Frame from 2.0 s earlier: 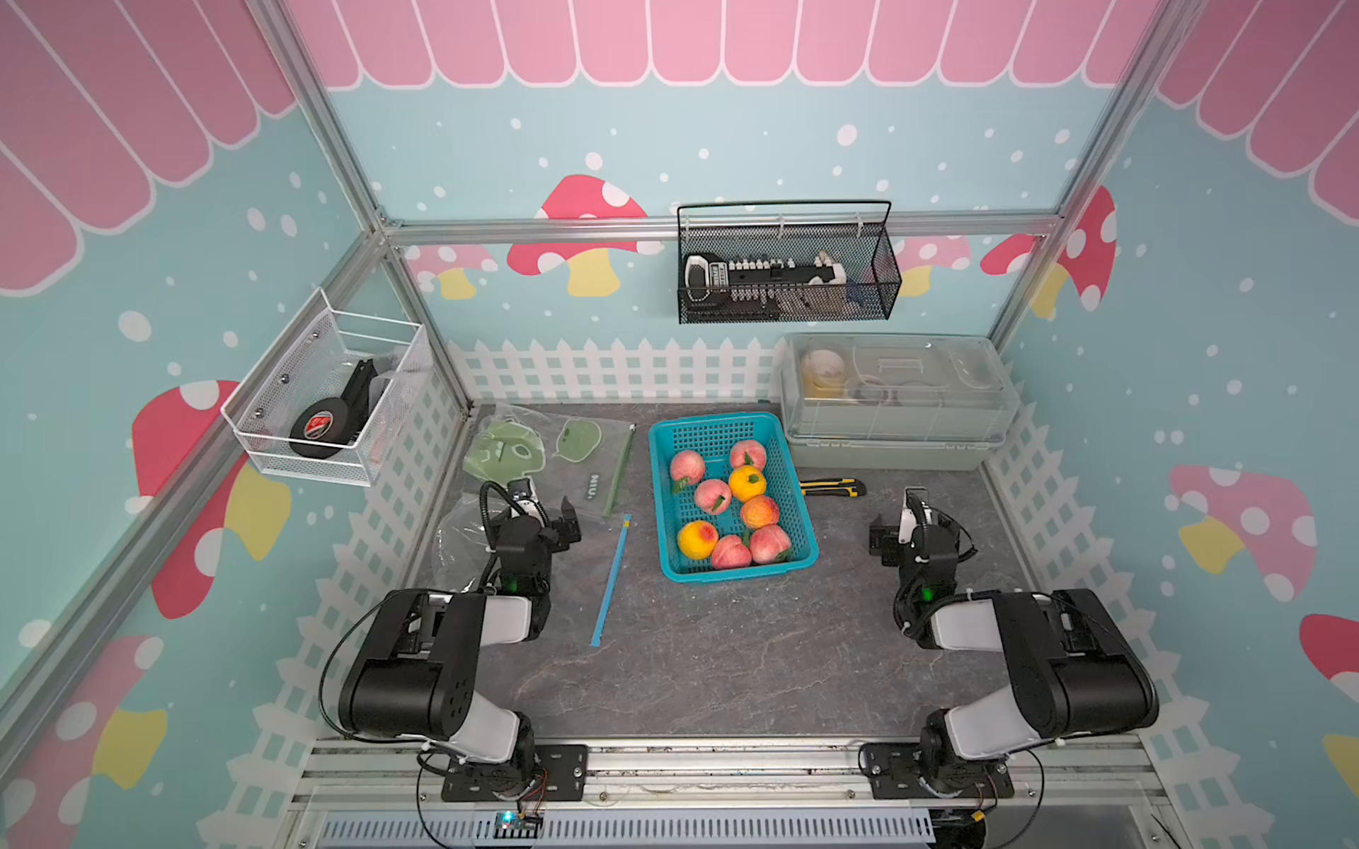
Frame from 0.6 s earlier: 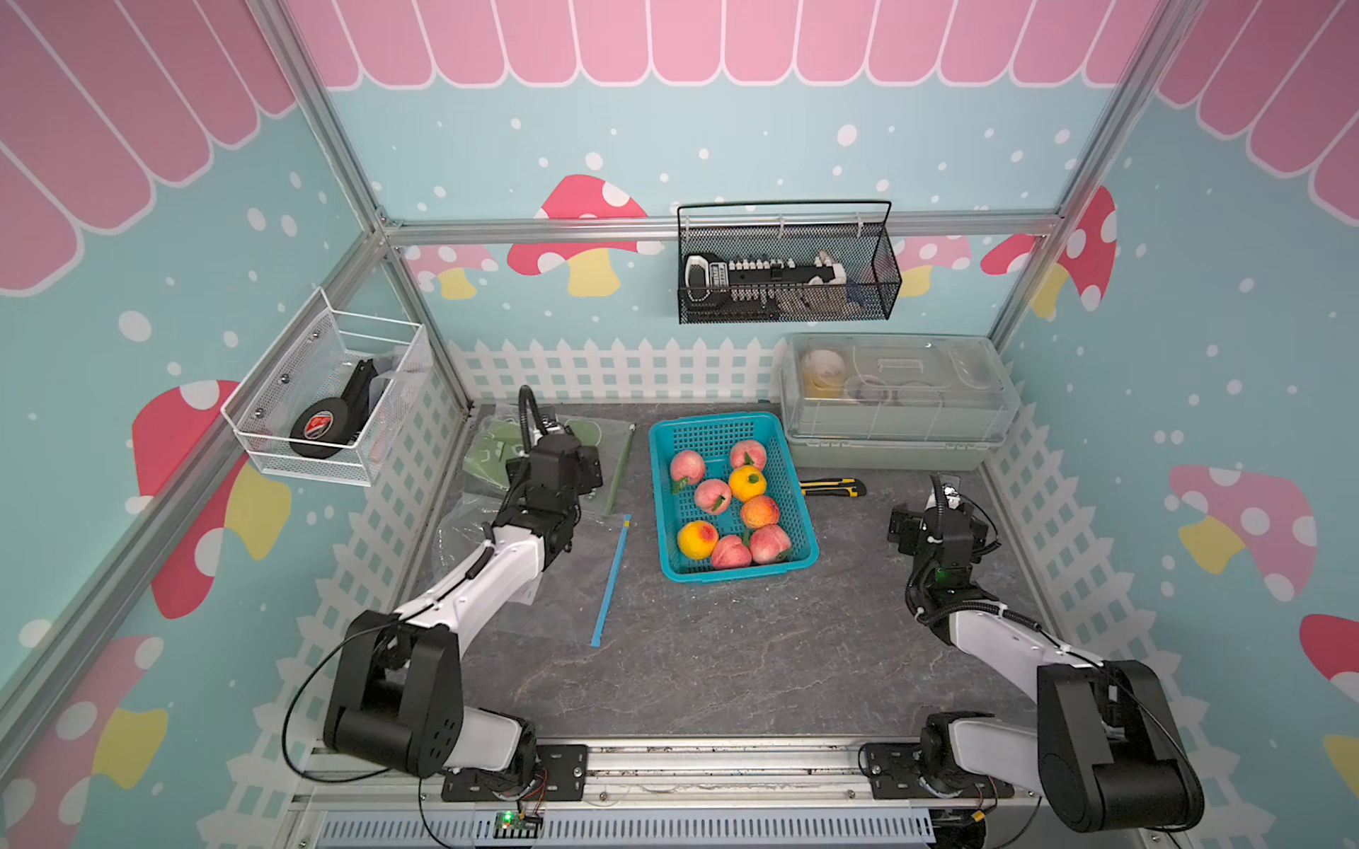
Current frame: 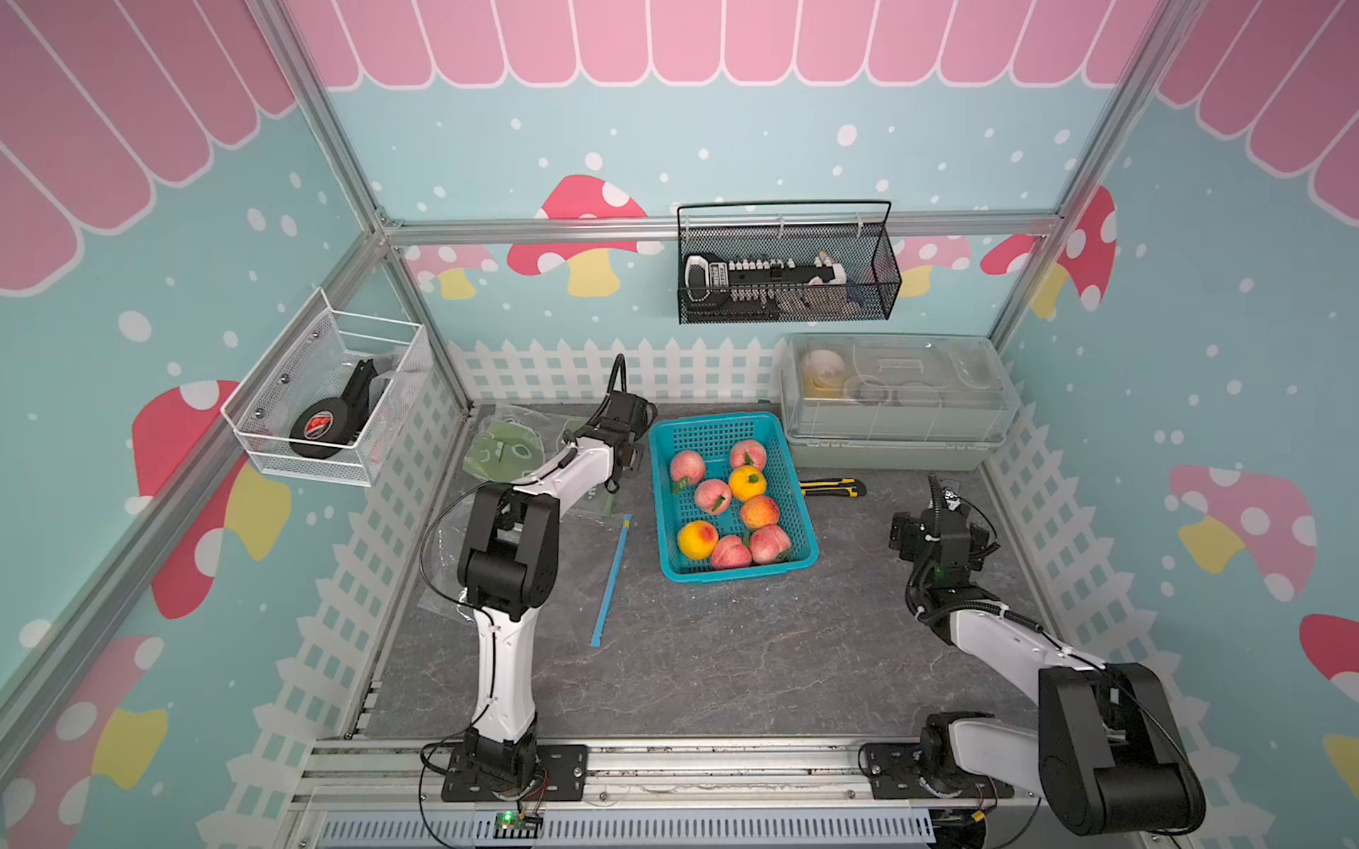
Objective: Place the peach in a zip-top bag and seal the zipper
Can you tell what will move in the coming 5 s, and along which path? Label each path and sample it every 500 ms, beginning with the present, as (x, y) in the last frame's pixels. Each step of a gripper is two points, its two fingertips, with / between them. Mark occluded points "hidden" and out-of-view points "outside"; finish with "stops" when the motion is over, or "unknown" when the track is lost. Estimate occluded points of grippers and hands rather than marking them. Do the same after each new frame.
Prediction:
green-printed zip-top bag: (548, 458) (548, 458) (546, 457) (542, 454) (557, 448) (590, 446) (608, 454) stops
robot's left gripper: (597, 451)/(625, 459) (606, 463)/(626, 470) (605, 471)/(617, 475) (607, 470)/(608, 470) (585, 427)/(586, 427) (608, 444)/(610, 444) (625, 453)/(626, 453) (632, 456)/(634, 456) (627, 449)/(628, 448) (596, 439)/(598, 438) (599, 442)/(601, 442)
robot's right gripper: (909, 515)/(965, 527) (908, 517)/(964, 528) (904, 515)/(960, 526) (904, 515)/(960, 526) (899, 506)/(955, 516) (823, 497)/(867, 495) (701, 473)/(733, 462) (648, 440)/(677, 432) (635, 439)/(666, 431) (664, 441)/(696, 432) (666, 444)/(698, 434)

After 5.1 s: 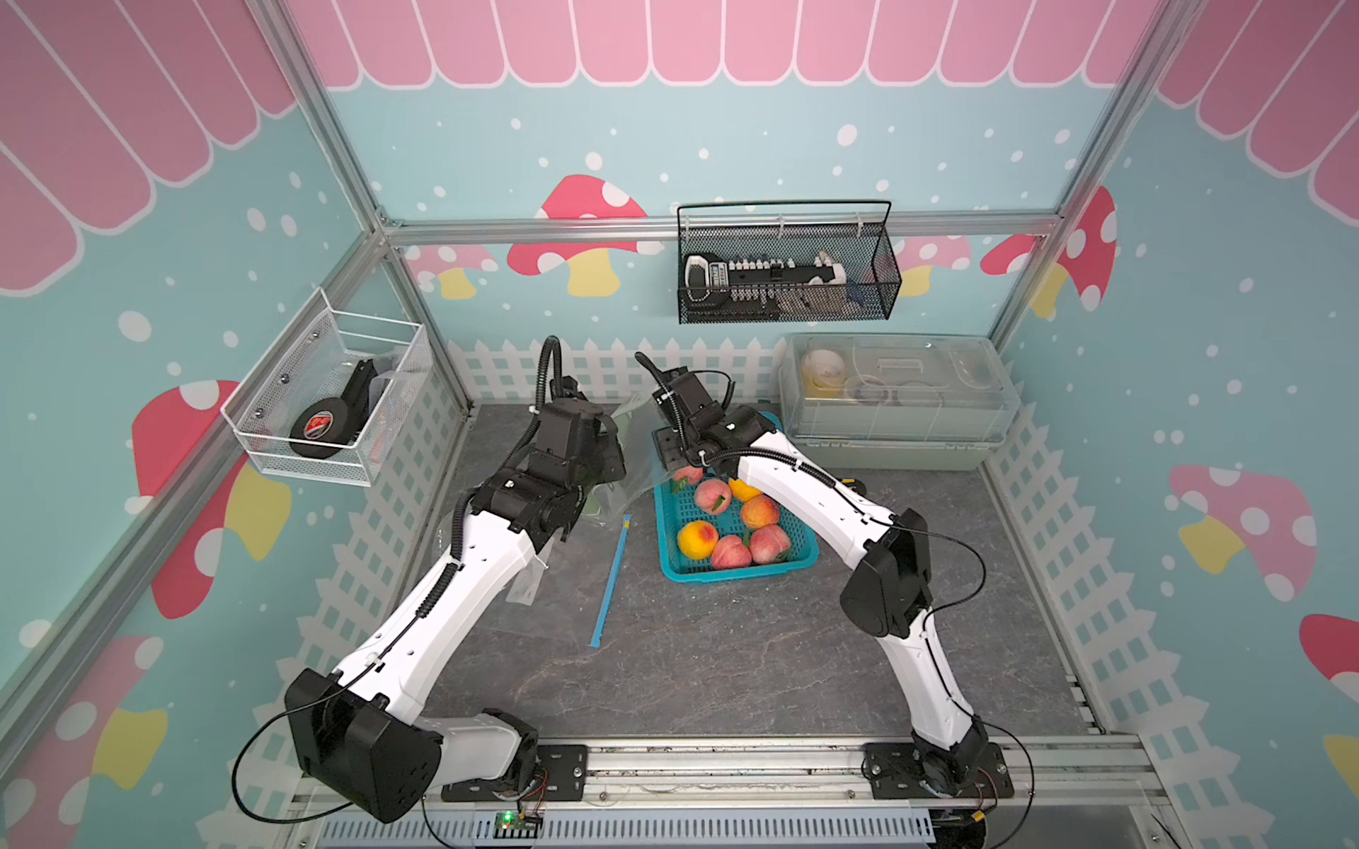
yellow peach: (696, 539) (696, 539) (696, 539) (696, 539) (696, 538) (697, 533) (701, 513) (689, 470) (663, 439) (645, 444) (629, 466)
pink peach: (730, 554) (730, 554) (730, 554) (730, 554) (730, 554) (730, 555) (725, 554) (703, 545) stops
robot's right gripper: (663, 445)/(696, 435) (649, 456)/(685, 444) (681, 459)/(720, 445) (693, 523)/(726, 508) (687, 543)/(719, 533) (680, 538)/(708, 530) (692, 513)/(718, 506) (681, 478)/(703, 467) (654, 439)/(673, 428) (637, 442)/(659, 434) (635, 455)/(663, 444)

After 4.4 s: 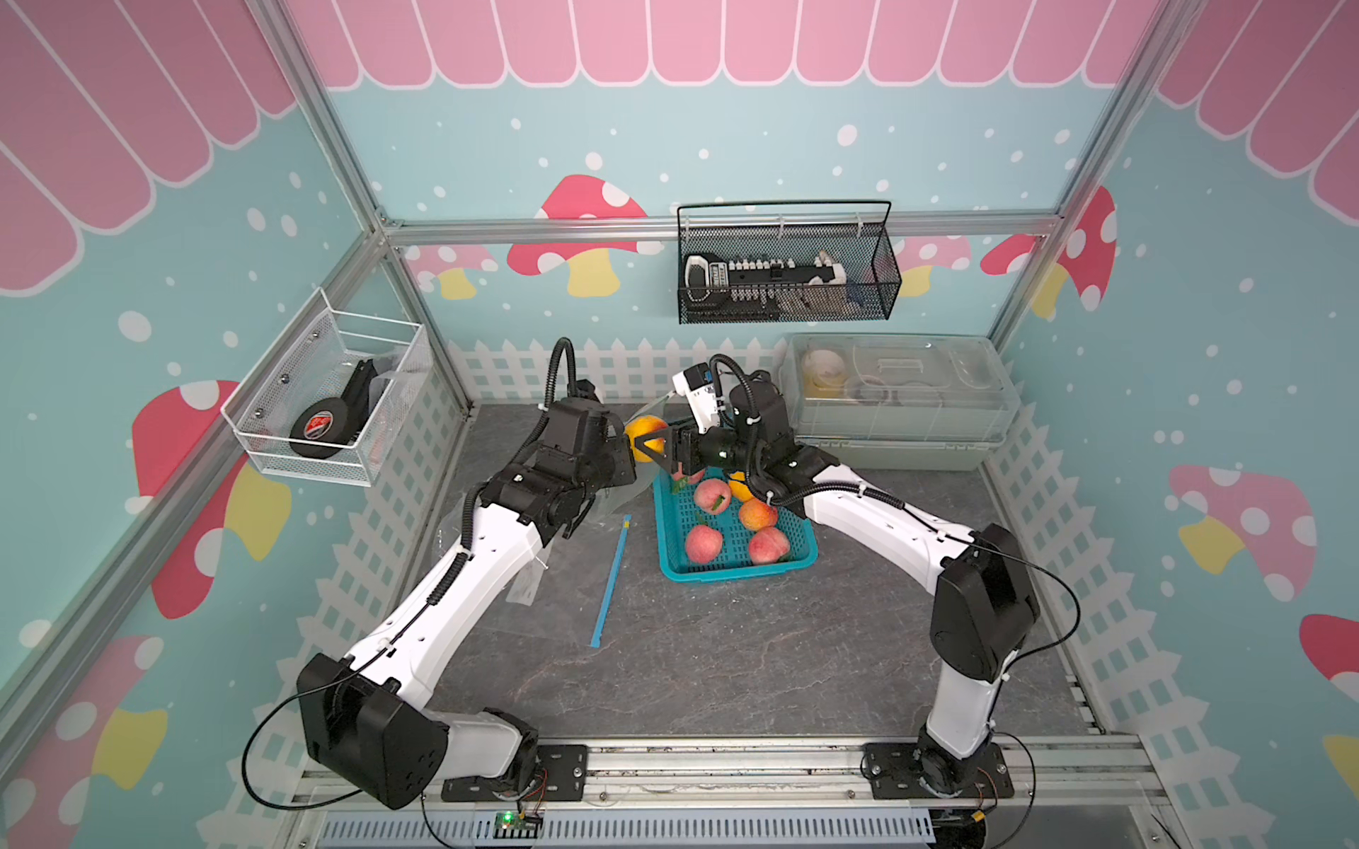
yellow peach: (648, 439) (632, 461) (617, 483) (606, 499) (604, 506) (602, 512) stops
pink peach: (703, 545) (703, 545) (703, 545) (703, 545) (703, 545) (703, 545) (703, 545) (703, 544) (709, 540) (713, 490) (680, 443)
robot's right gripper: (637, 441)/(659, 432) (635, 453)/(662, 442) (631, 455)/(664, 441) (668, 442)/(705, 427) (704, 473)/(742, 461) (699, 533)/(733, 519) (693, 552)/(725, 539) (687, 536)/(714, 527) (697, 535)/(718, 528) (706, 478)/(726, 472) (679, 437)/(693, 428)

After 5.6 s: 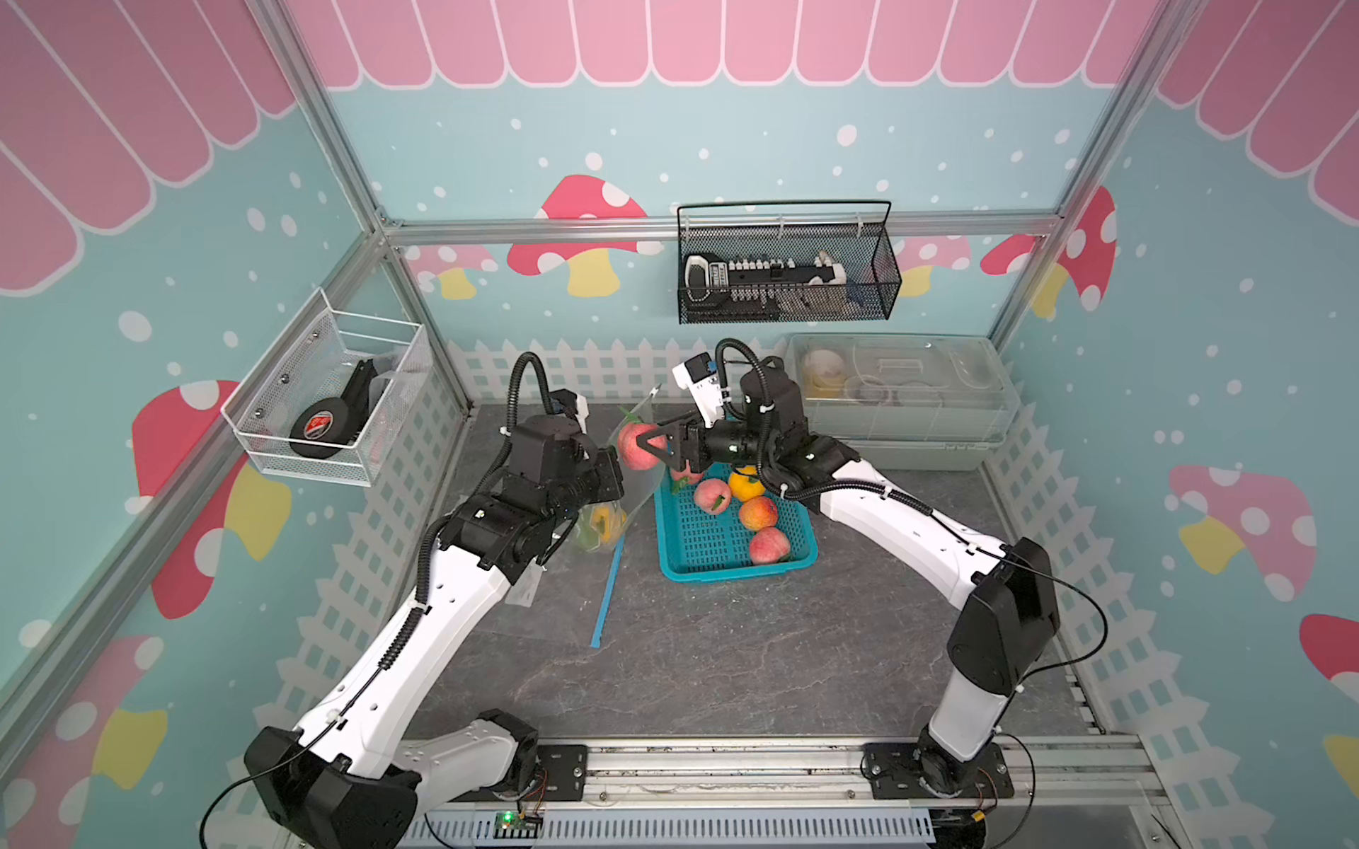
pink peach: (641, 446) (644, 471) (629, 497) (605, 522) stops
orange peach: (756, 514) (756, 514) (756, 514) (756, 514) (756, 514) (756, 514) (756, 514) (756, 512) (733, 485) (695, 450) (661, 440)
robot's right gripper: (639, 440)/(655, 431) (634, 458)/(656, 446) (638, 461)/(667, 444) (699, 445)/(740, 432) (727, 487)/(766, 474) (735, 509)/(771, 498) (738, 515)/(772, 505) (739, 515)/(766, 507) (720, 469)/(748, 463) (686, 448)/(707, 438) (655, 445)/(672, 430)

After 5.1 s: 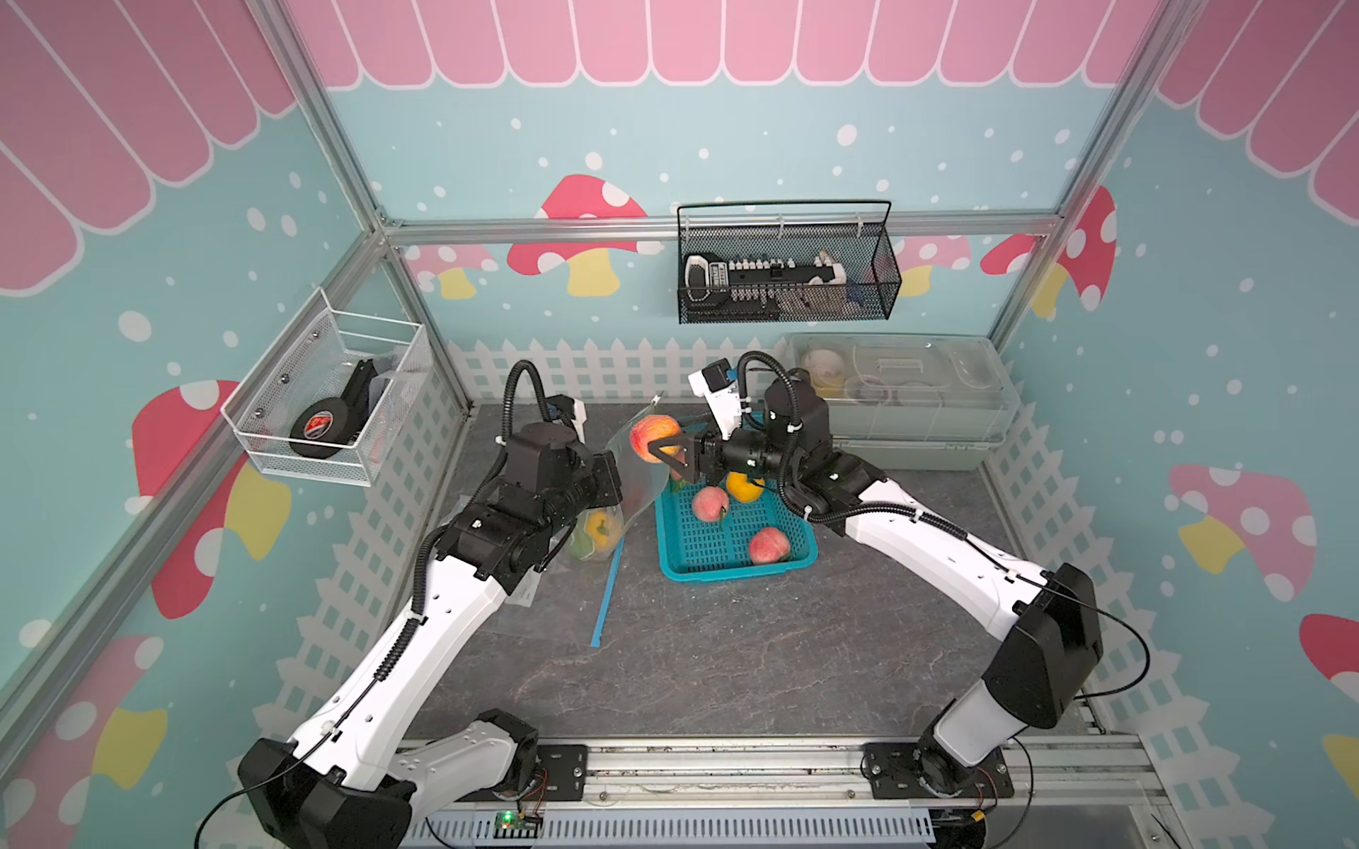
orange peach: (656, 439) (648, 461) (612, 516) stops
pink peach with leaf: (709, 503) (705, 518) (705, 518) (705, 518) (705, 518) (705, 518) (705, 518) (706, 511) (714, 474) (699, 448) (661, 452)
robot's right gripper: (650, 446)/(668, 431) (639, 468)/(660, 453) (637, 474)/(665, 454) (673, 463)/(709, 445) (709, 473)/(748, 464) (702, 504)/(738, 497) (689, 511)/(722, 507) (691, 515)/(718, 513) (701, 472)/(727, 469) (686, 454)/(711, 444) (647, 462)/(670, 445)

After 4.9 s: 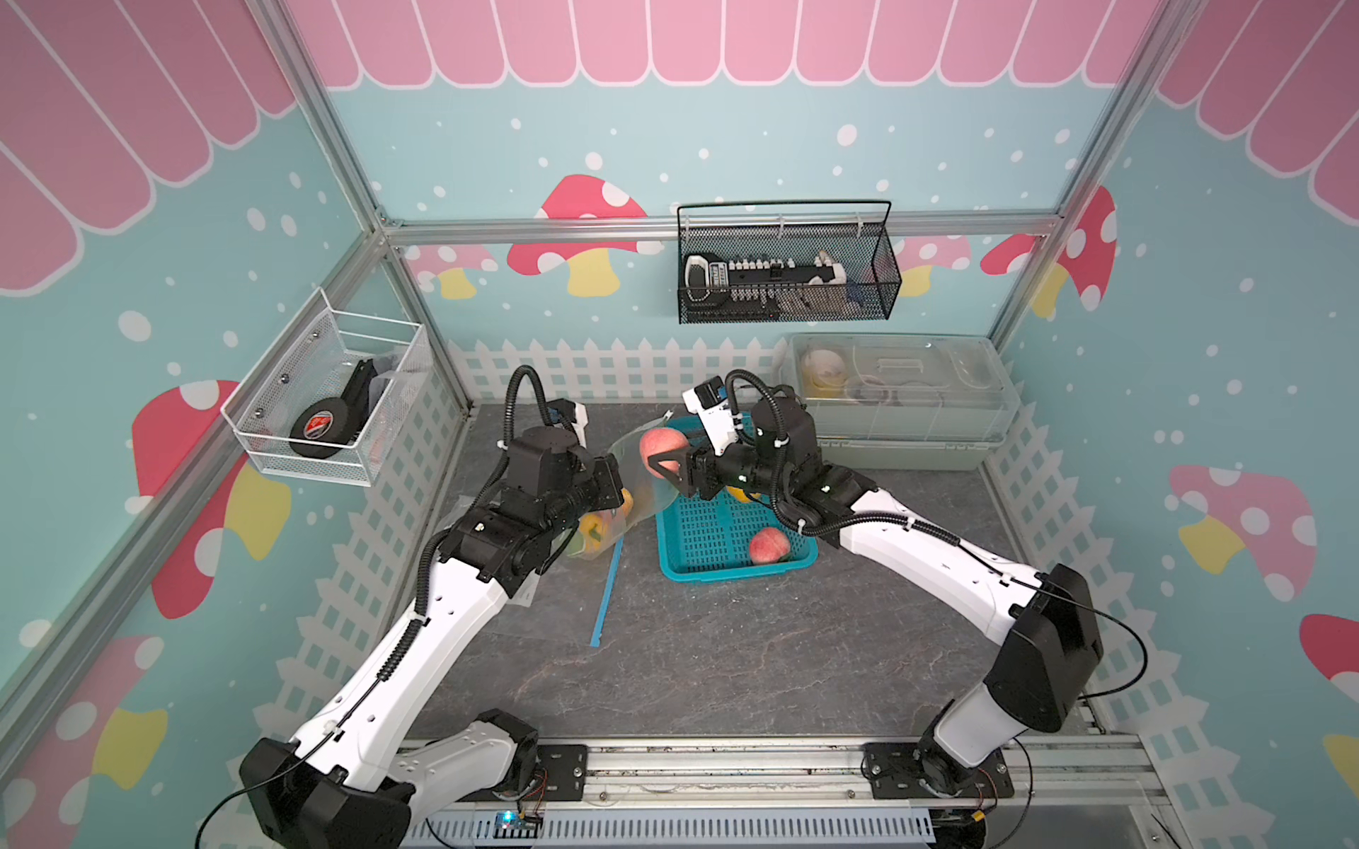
green-printed zip-top bag: (622, 490) (620, 492) (620, 492) (625, 507) (626, 530) (622, 541) stops
yellow peach: (592, 529) (592, 529) (591, 530) (590, 546) (592, 572) (590, 586) (590, 586) (590, 585) (588, 584) (586, 582) hidden
pink peach: (601, 524) (601, 524) (599, 526) (601, 542) (604, 568) (603, 582) stops
orange peach: (614, 505) (614, 505) (612, 507) (614, 522) (617, 546) (616, 560) (616, 560) (615, 559) (612, 556) (609, 554) (621, 552)
pink peach with leaf: (663, 450) (654, 468) (633, 498) (630, 520) (627, 546) (624, 560) (624, 560) (624, 560) (622, 560) (620, 560) hidden
robot's left gripper: (615, 464)/(617, 463) (616, 464)/(617, 464) (616, 464)/(618, 464) (608, 468)/(609, 468) (604, 496)/(605, 496) (597, 504)/(598, 504) (597, 504)/(599, 504) (597, 504)/(598, 504) (595, 503)/(596, 503) (594, 502)/(596, 502) (580, 456)/(609, 459)
robot's right gripper: (651, 459)/(673, 443) (637, 482)/(663, 462) (638, 482)/(668, 459) (682, 464)/(719, 442) (726, 476)/(757, 454) (698, 497)/(708, 463) (680, 492)/(680, 461) (672, 495)/(671, 471) (671, 491)/(671, 482) (672, 488)/(672, 487) (666, 481)/(666, 480)

